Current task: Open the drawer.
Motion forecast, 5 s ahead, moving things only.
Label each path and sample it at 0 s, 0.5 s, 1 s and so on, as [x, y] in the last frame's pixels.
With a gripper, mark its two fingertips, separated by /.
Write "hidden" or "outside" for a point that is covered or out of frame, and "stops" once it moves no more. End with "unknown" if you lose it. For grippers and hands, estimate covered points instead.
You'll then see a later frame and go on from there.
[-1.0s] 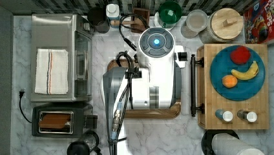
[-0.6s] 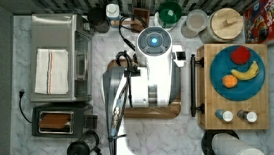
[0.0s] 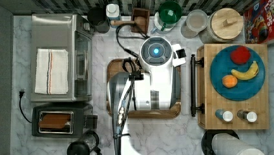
wooden drawer with black handle: [231, 86] [231, 86] [231, 86] [231, 86] [231, 86] [231, 86] [231, 86] [229, 86] [219, 86] [202, 86] [198, 86]
gripper: [165, 75]/[146, 65] [175, 79]/[155, 76] [193, 78]/[173, 76] [204, 79]/[184, 76] [202, 76]/[183, 74] [198, 80]/[180, 79] [197, 86]/[180, 84] [195, 84]/[178, 82] [184, 80]/[167, 77] [163, 80]/[146, 78] [154, 80]/[137, 77]

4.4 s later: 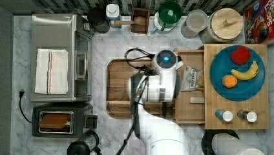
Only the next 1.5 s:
wooden drawer with black handle: [203, 86] [199, 86] [194, 86] [190, 86]
gripper: [167, 80]/[150, 78] [154, 80]/[138, 78] stops

